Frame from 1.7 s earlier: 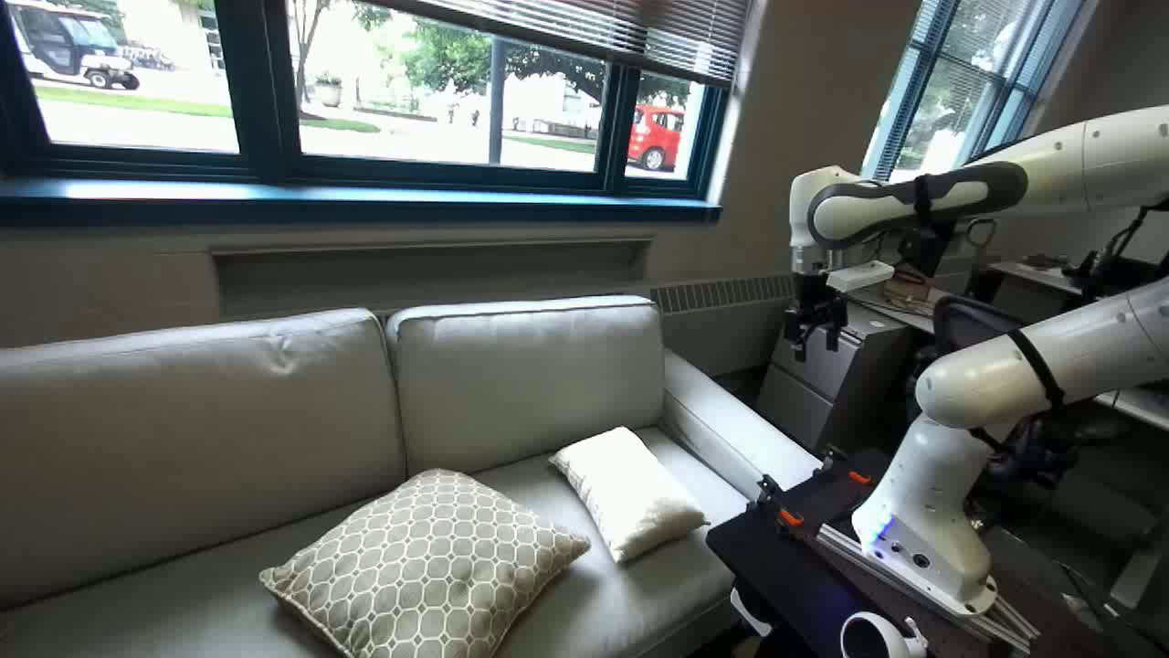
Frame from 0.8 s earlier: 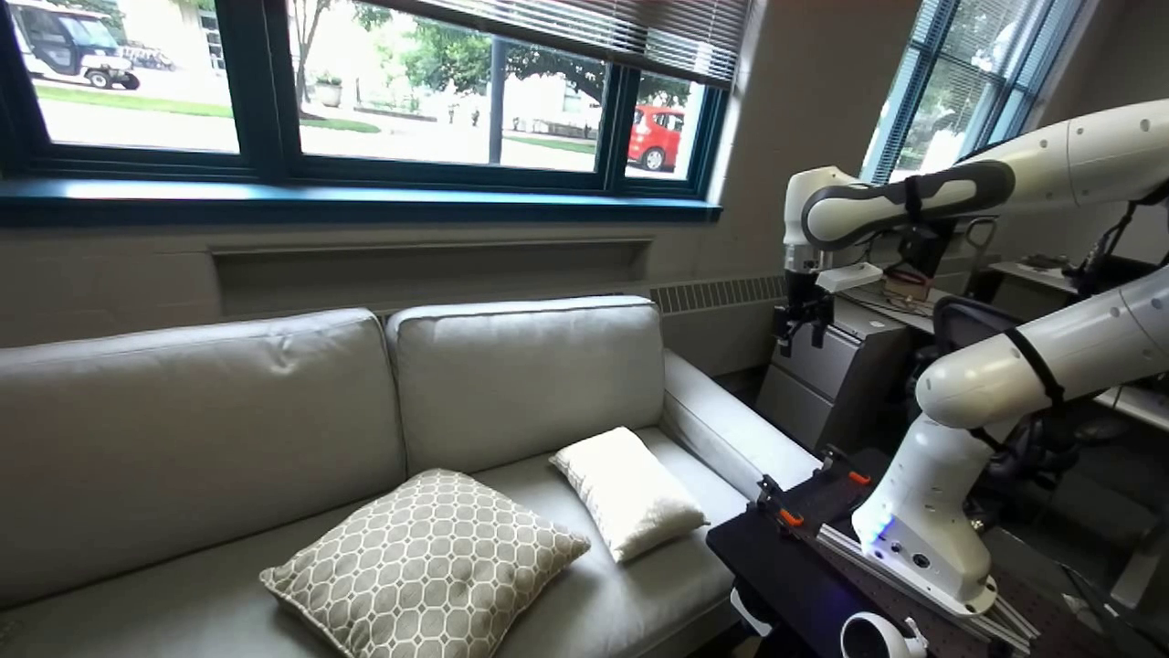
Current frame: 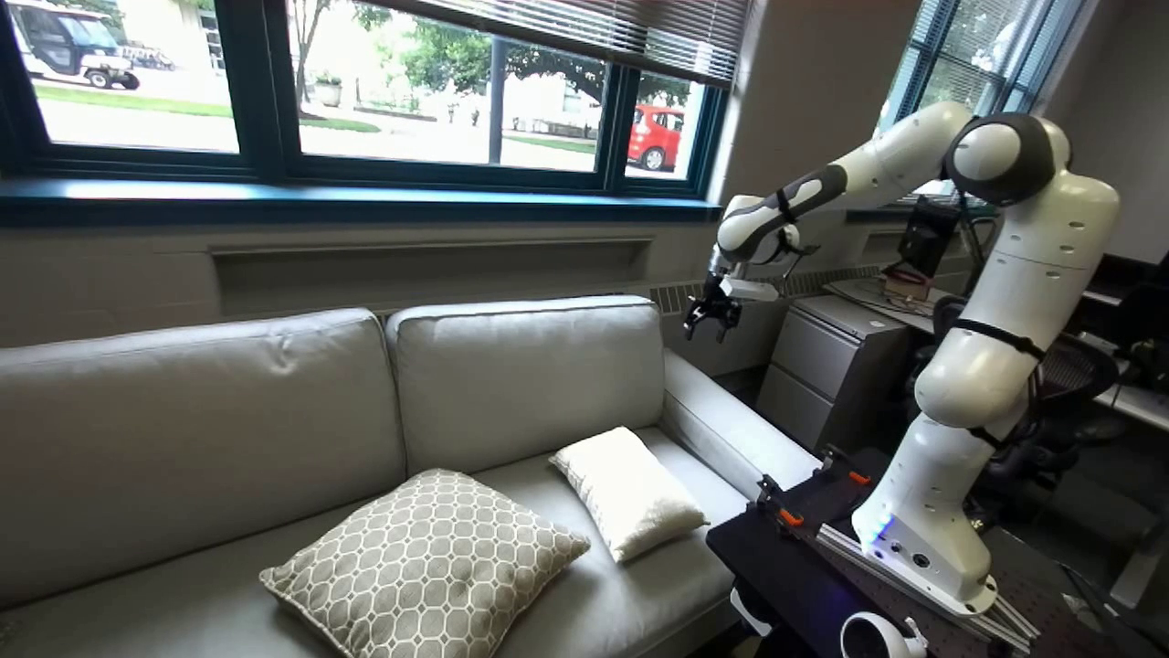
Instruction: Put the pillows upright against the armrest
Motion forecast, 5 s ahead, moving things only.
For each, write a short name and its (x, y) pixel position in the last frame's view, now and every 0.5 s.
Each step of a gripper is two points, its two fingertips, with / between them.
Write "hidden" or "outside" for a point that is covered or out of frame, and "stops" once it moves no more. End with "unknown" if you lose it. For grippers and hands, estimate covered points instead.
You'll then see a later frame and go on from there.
small white pillow: (626, 492) (626, 492) (626, 492) (626, 492) (626, 492) (626, 492) (626, 492) (625, 494) (620, 494) (616, 491) (617, 465)
gripper: (717, 341)/(689, 339) (678, 370)/(650, 366) (674, 374)/(646, 371) (669, 377)/(642, 373) (669, 411)/(643, 401) (660, 445)/(636, 430) (651, 452)/(629, 433) (649, 463)/(626, 444) (626, 453)/(613, 445) (614, 443)/(613, 442) (606, 415)/(605, 414)

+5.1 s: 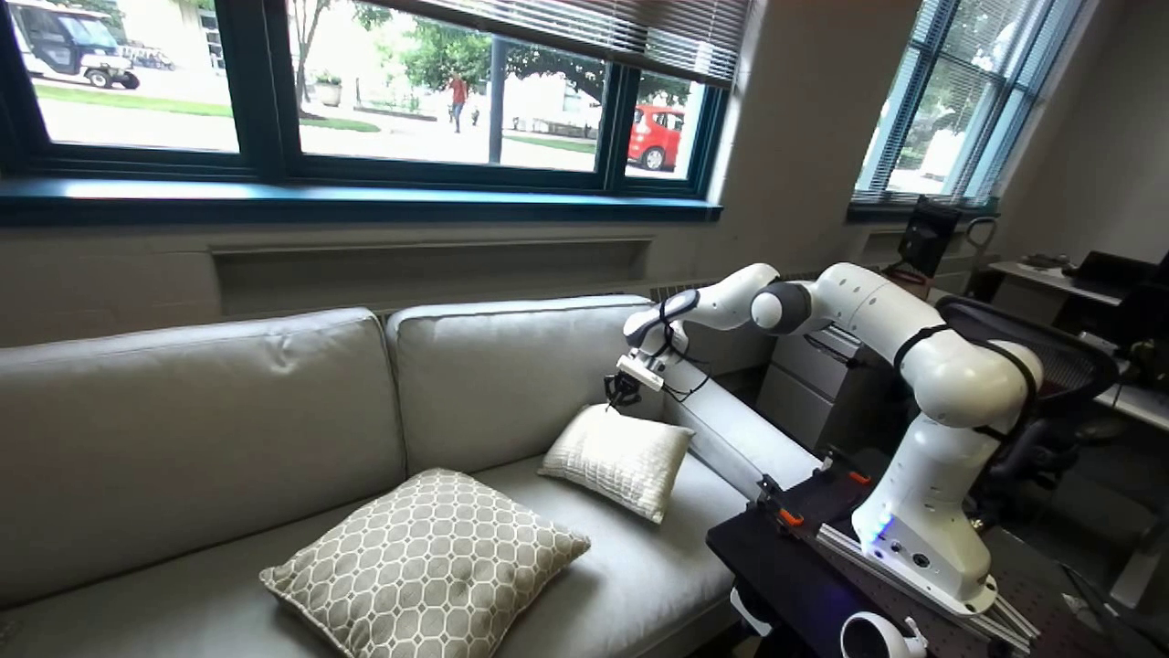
small white pillow: (617, 461) (636, 459) (637, 459) (637, 459) (637, 459) (637, 459) (637, 459) (637, 459) (637, 462) (642, 461) (647, 460)
gripper: (609, 412)/(608, 411) (642, 405)/(641, 404) (661, 418)/(654, 413) (686, 414)/(662, 408) (685, 402)/(657, 405) (683, 400)/(657, 409) (670, 396)/(651, 408) (655, 415)/(644, 426) (646, 428)/(643, 437) (650, 440)/(650, 443) (654, 436)/(653, 437)

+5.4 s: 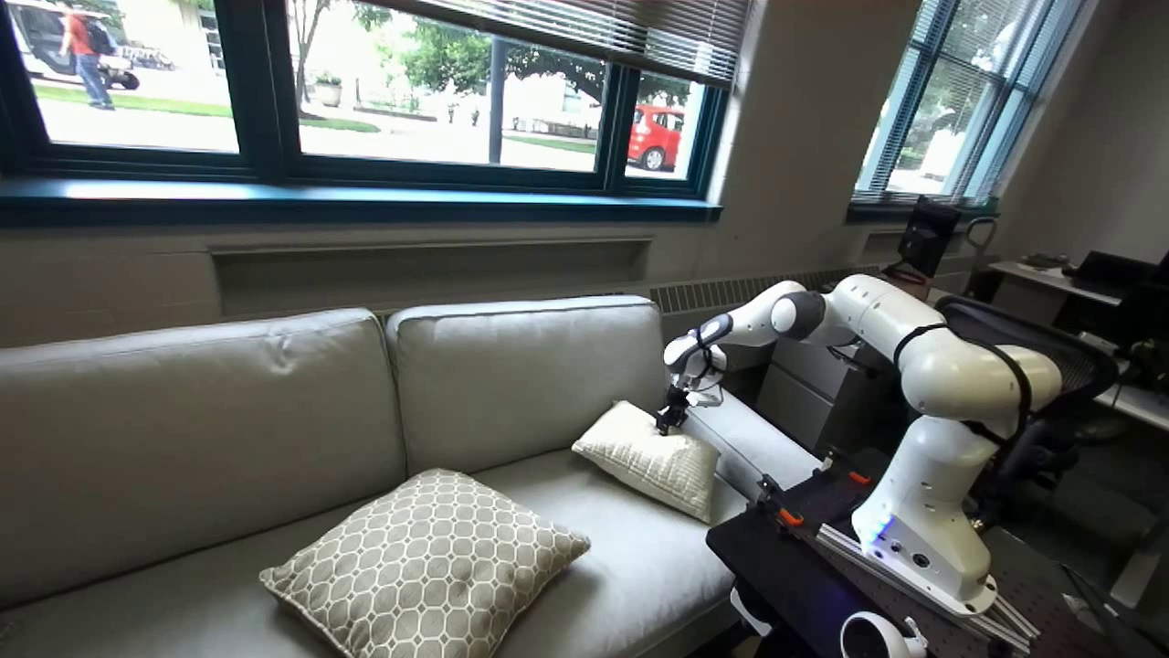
small white pillow: (650, 459) (653, 459) (660, 458) (681, 442) (690, 415) (695, 402) (714, 407) (710, 426) (709, 432) stops
gripper: (666, 440)/(664, 440) (661, 435)/(658, 434) (670, 425)/(666, 425) (699, 410)/(696, 409) (699, 377)/(695, 376) (701, 368)/(698, 368) (717, 371)/(715, 372) (712, 392)/(709, 393) stops

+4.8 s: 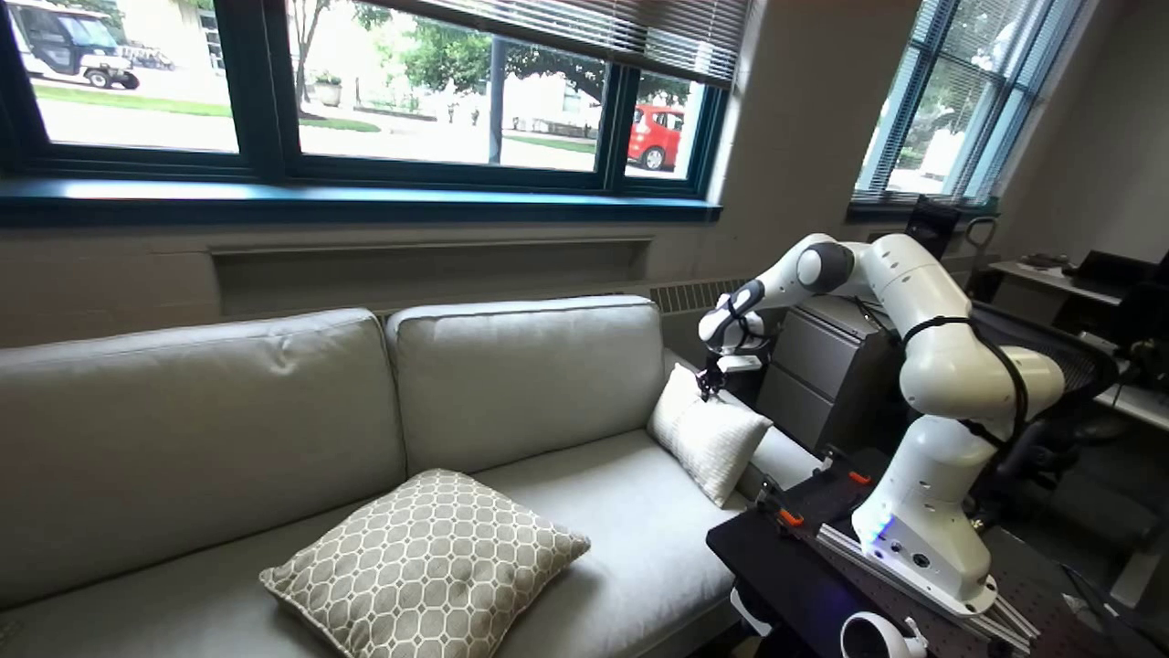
gripper: (712, 400)/(706, 401) (723, 390)/(705, 392) (727, 374)/(705, 376) (717, 344)/(695, 347) (674, 345)/(650, 349) (623, 388)/(599, 394) (616, 415)/(592, 424) (631, 416)/(608, 423) (631, 437)/(611, 439) (601, 463)/(581, 459) (562, 486)/(541, 481)

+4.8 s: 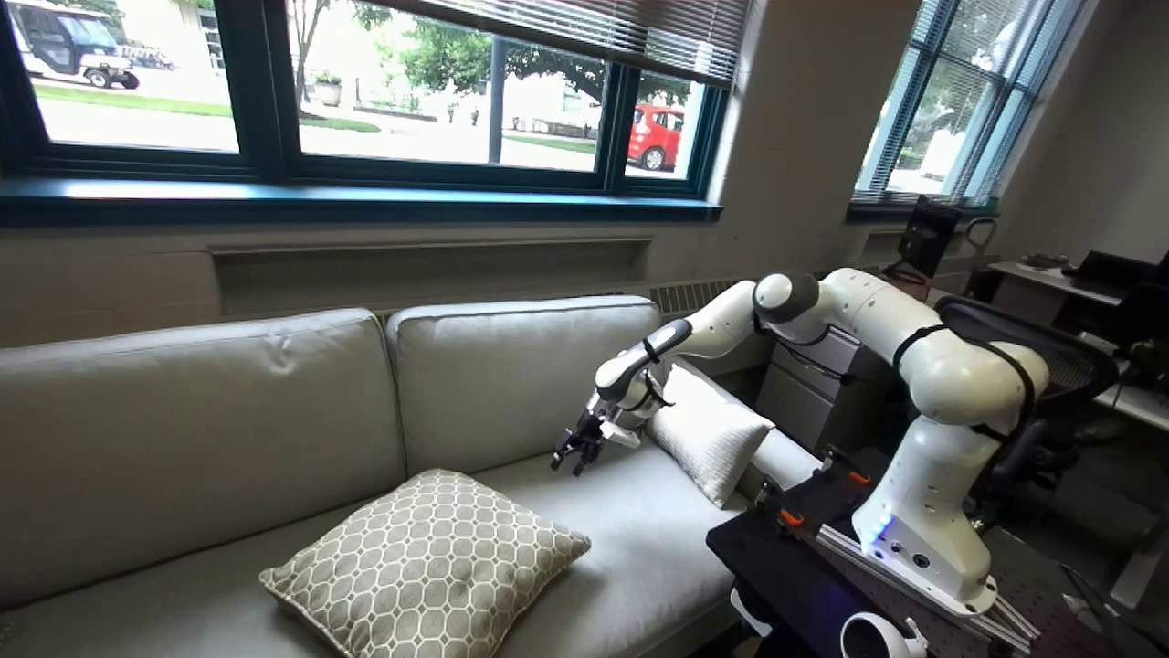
gripper: (576, 473)/(555, 468) (556, 501)/(533, 496) (573, 523)/(549, 519) (584, 532)/(563, 526) (580, 519)/(557, 513) (579, 515)/(559, 507) (567, 515)/(552, 500) (562, 519)/(541, 507) (556, 528)/(528, 522) (565, 545)/(542, 538) (565, 550)/(558, 548)

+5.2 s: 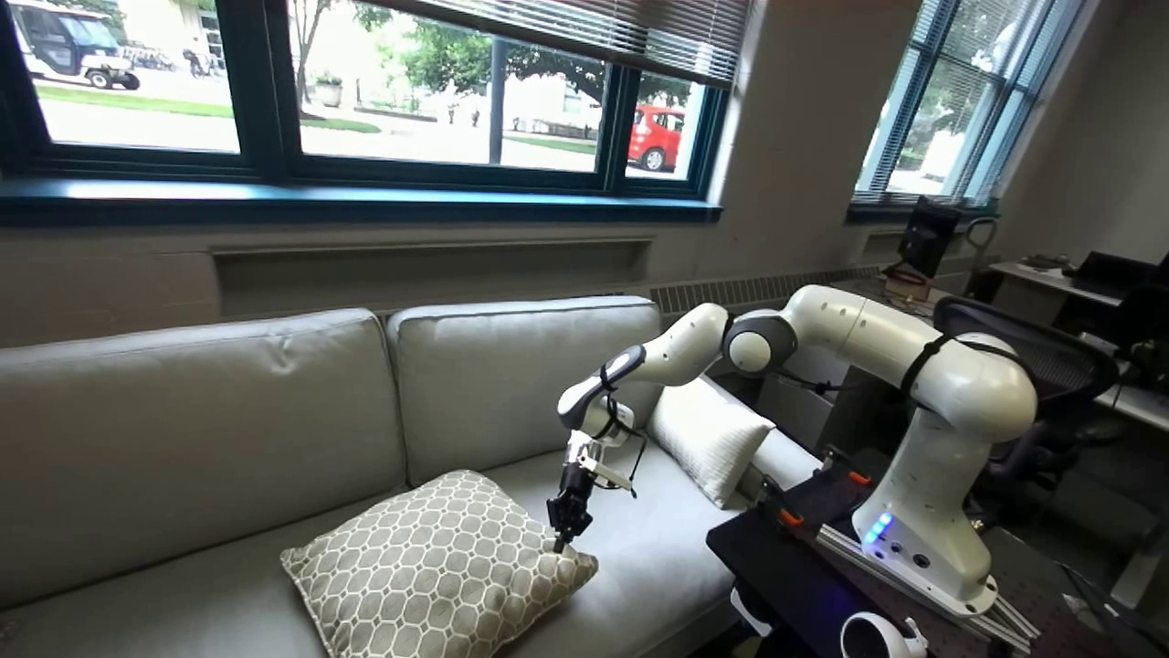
beige patterned pillow: (437, 572) (433, 572) (427, 568) (431, 566) (454, 551) (507, 519) (558, 517) (570, 526) stops
gripper: (563, 550)/(560, 549) (555, 546)/(552, 545) (542, 528)/(540, 527) (552, 518)/(550, 517) (557, 472)/(555, 472) (582, 399)/(580, 398) (640, 336)/(639, 335) (693, 329)/(691, 327) (701, 366)/(682, 355) (697, 377)/(671, 364) (678, 368)/(647, 360)

